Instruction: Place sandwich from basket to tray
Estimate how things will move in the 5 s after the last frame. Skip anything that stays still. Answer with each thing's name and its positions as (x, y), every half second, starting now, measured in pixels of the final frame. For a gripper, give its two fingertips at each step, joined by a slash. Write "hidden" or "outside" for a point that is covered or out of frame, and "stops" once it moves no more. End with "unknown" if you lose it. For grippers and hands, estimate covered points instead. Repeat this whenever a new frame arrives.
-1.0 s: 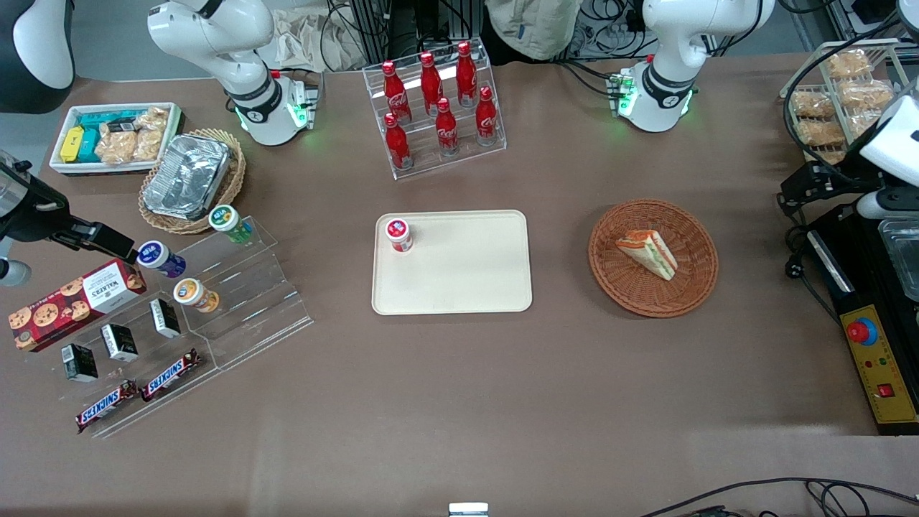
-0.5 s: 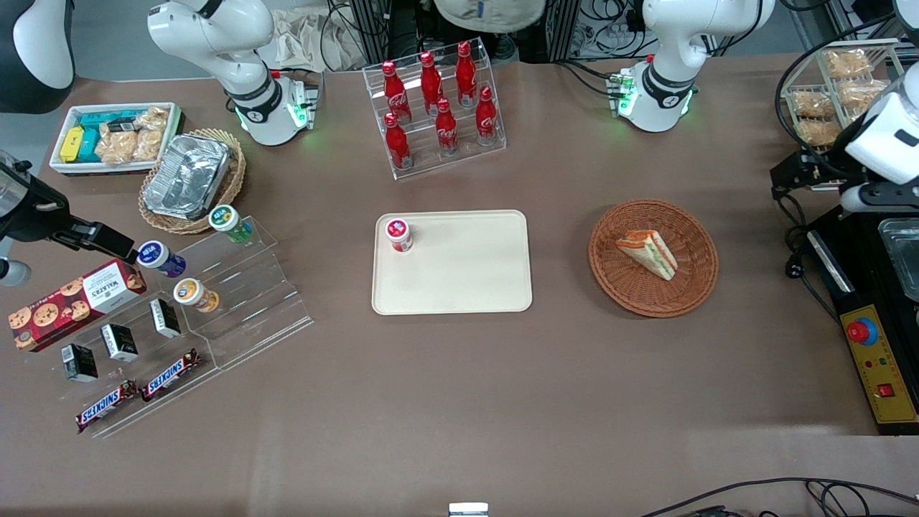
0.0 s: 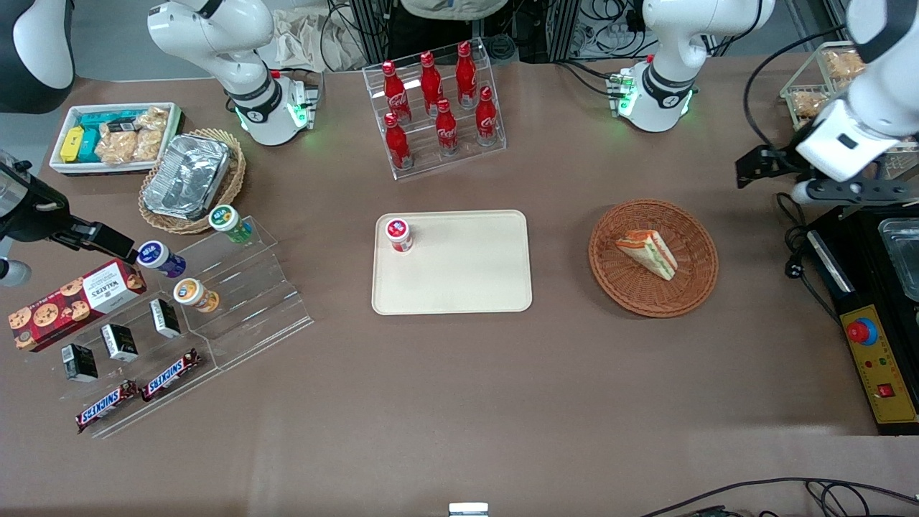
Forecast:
wrapped triangular sandwich: (649, 253) (649, 253) (649, 253) (649, 253) (649, 253) (649, 253) (661, 245) (683, 232) (722, 208) (707, 206) (645, 240)
gripper: (739, 184)/(791, 184) (693, 201)/(735, 191) (667, 237)/(697, 214) (654, 250)/(678, 225) (643, 254)/(665, 226) (640, 258)/(658, 233) (648, 249)/(654, 240) (682, 231)/(686, 225) (727, 195)/(735, 191) (709, 194)/(717, 191) (641, 220)/(650, 218)

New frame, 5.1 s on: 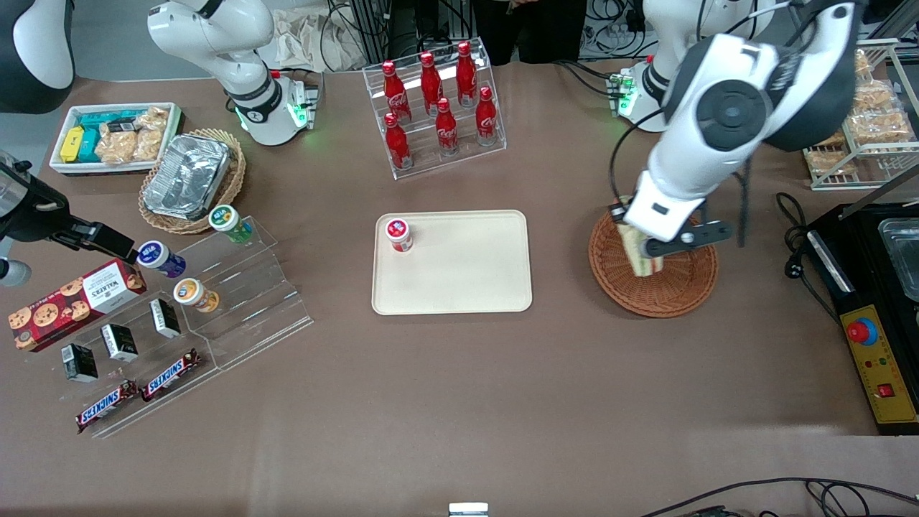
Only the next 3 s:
wrapped triangular sandwich: (638, 244) (578, 267) (544, 277) (525, 281) (512, 283) stops
gripper: (634, 223)/(642, 221) (571, 243)/(579, 242) (530, 258)/(537, 257) (501, 274)/(508, 273) (504, 266)/(513, 265) (511, 272)/(547, 267) (605, 285)/(651, 276)

